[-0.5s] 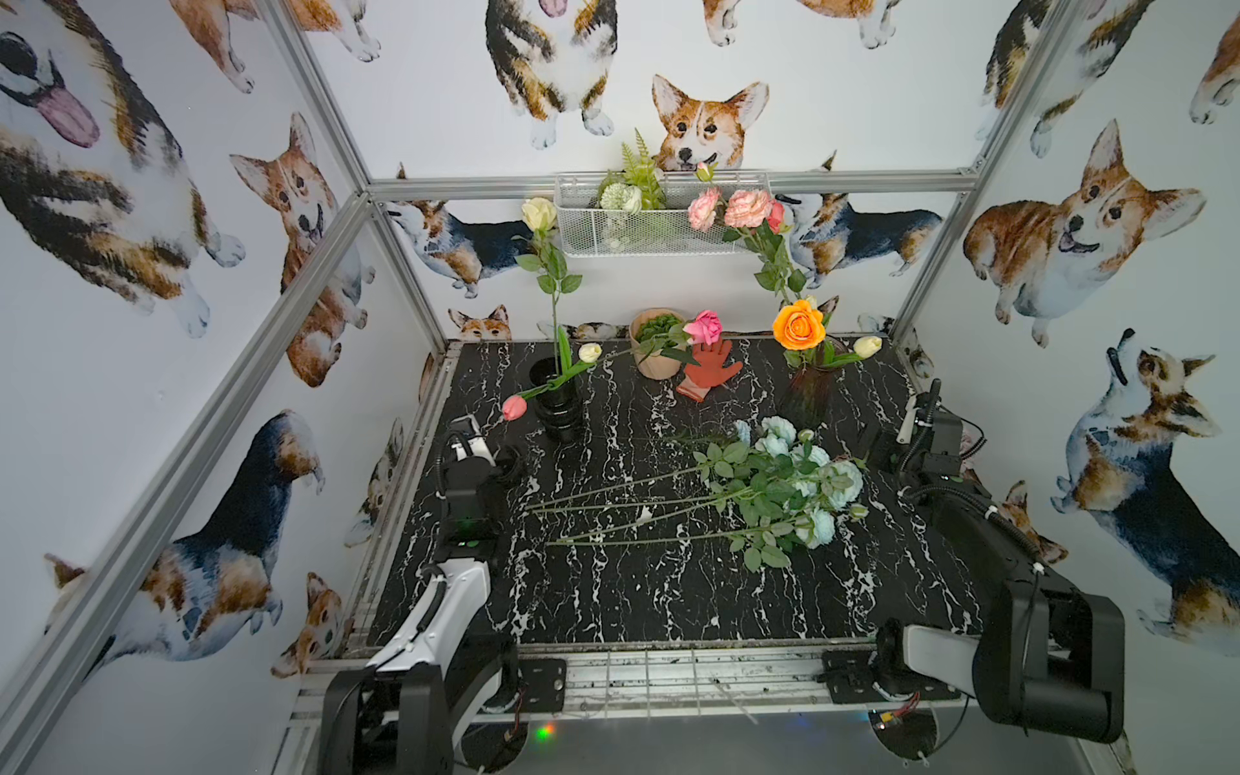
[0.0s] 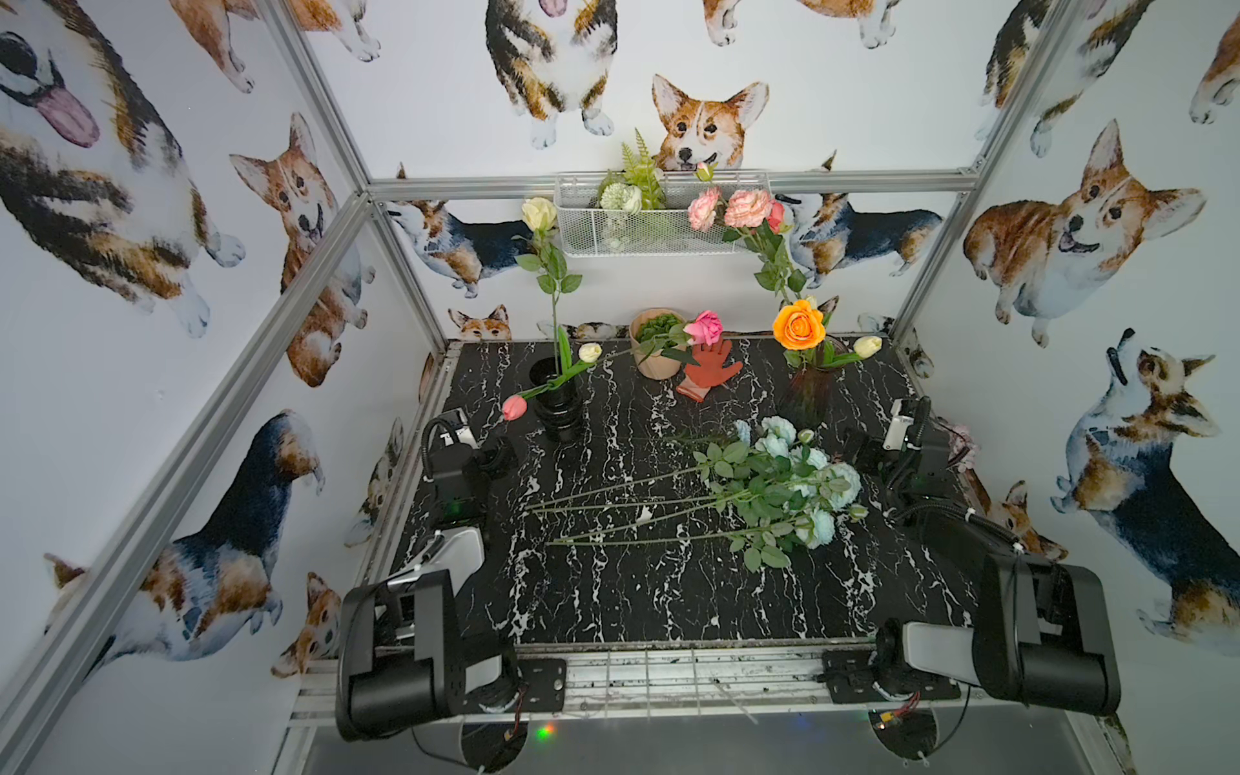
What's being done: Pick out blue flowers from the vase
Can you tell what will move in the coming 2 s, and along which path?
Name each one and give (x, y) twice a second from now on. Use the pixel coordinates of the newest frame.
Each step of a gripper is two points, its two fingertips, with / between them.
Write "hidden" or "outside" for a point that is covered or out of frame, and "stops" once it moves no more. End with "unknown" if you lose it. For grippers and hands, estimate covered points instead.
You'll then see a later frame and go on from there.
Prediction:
left gripper: (498, 444)/(510, 455) (521, 455)/(533, 467) (532, 463)/(542, 471) stops
right gripper: (854, 459)/(862, 444) (839, 465)/(849, 451) (833, 470)/(843, 457) stops

